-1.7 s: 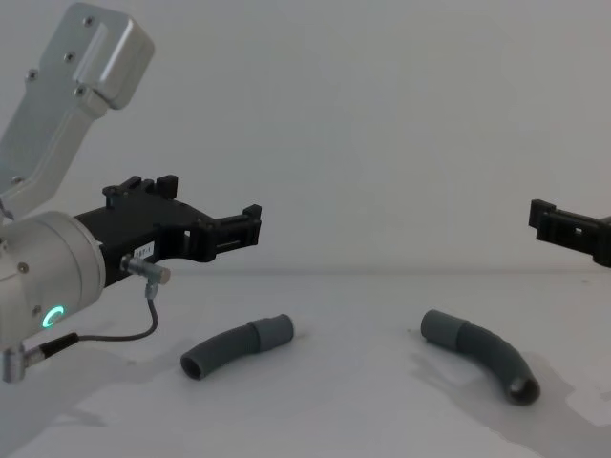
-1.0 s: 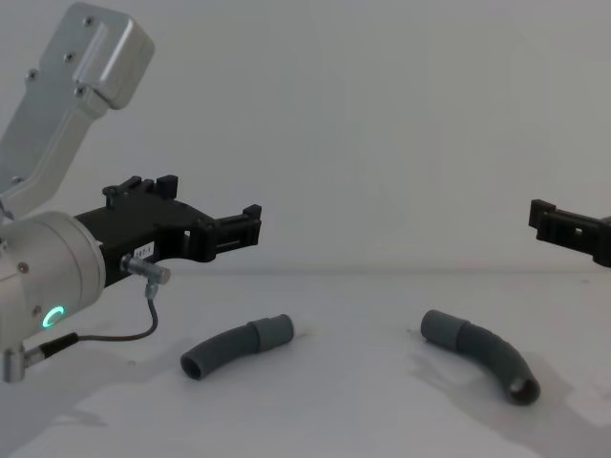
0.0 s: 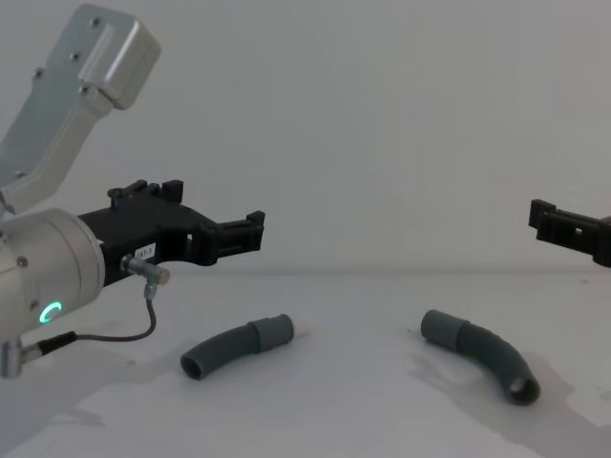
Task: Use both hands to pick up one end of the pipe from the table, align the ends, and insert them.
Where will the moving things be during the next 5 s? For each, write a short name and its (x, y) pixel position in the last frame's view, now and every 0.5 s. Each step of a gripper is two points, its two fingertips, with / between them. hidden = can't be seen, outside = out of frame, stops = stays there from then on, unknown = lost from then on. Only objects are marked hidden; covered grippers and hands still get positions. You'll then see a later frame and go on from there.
left gripper: (258, 221)/(175, 189) (268, 255)/(195, 221) (277, 284)/(212, 250) (277, 297)/(216, 268) (267, 317)/(209, 290) (270, 325)/(216, 298) (279, 330)/(226, 303) (283, 335)/(231, 309) (287, 340)/(237, 314) (290, 345)/(241, 318) (289, 347)/(245, 322)

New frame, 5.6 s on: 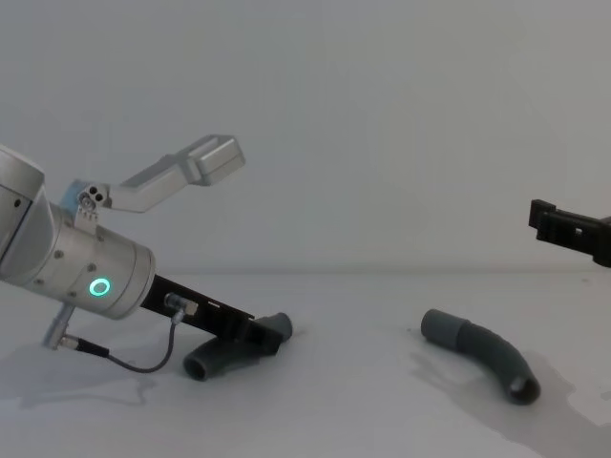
right gripper: (537, 214)/(609, 201) (528, 210)/(609, 198) (480, 237)/(561, 216) (463, 281)/(536, 258) (460, 314)/(528, 288) (461, 337)/(525, 308) (457, 350)/(520, 323) (453, 358)/(515, 336) (461, 357)/(510, 340) (472, 355)/(498, 345) (475, 355)/(495, 346)

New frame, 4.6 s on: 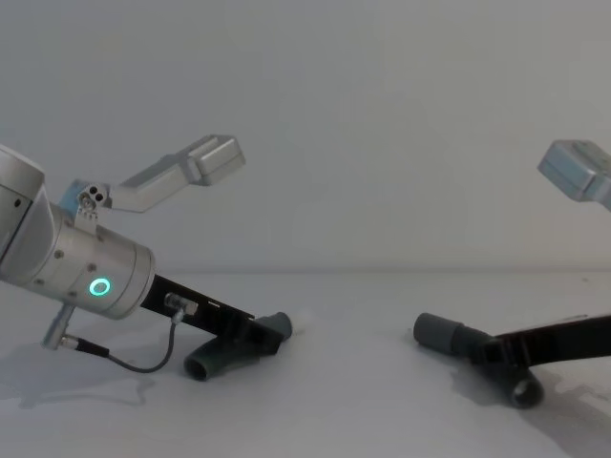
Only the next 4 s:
gray hose with white connector: (243, 343) (243, 343) (247, 314) (249, 289) (248, 278) (249, 286) (253, 288) (260, 285) (267, 283)
gray hose with gray cuff: (482, 351) (482, 351) (488, 325) (500, 320) (512, 327) (502, 311) (491, 308) (488, 307) (484, 307)
left gripper: (276, 344)/(259, 333) (276, 344)/(259, 333) (279, 318)/(259, 303) (281, 297)/(261, 277) (279, 291)/(264, 264) (278, 302)/(273, 271) (280, 306)/(277, 271) (286, 303)/(284, 269) (293, 301)/(290, 266)
right gripper: (475, 355)/(495, 346) (475, 355)/(495, 346) (477, 328)/(498, 316) (489, 325)/(506, 308) (500, 334)/(514, 313) (494, 319)/(504, 296) (482, 316)/(491, 292) (479, 315)/(487, 291) (475, 314)/(484, 290)

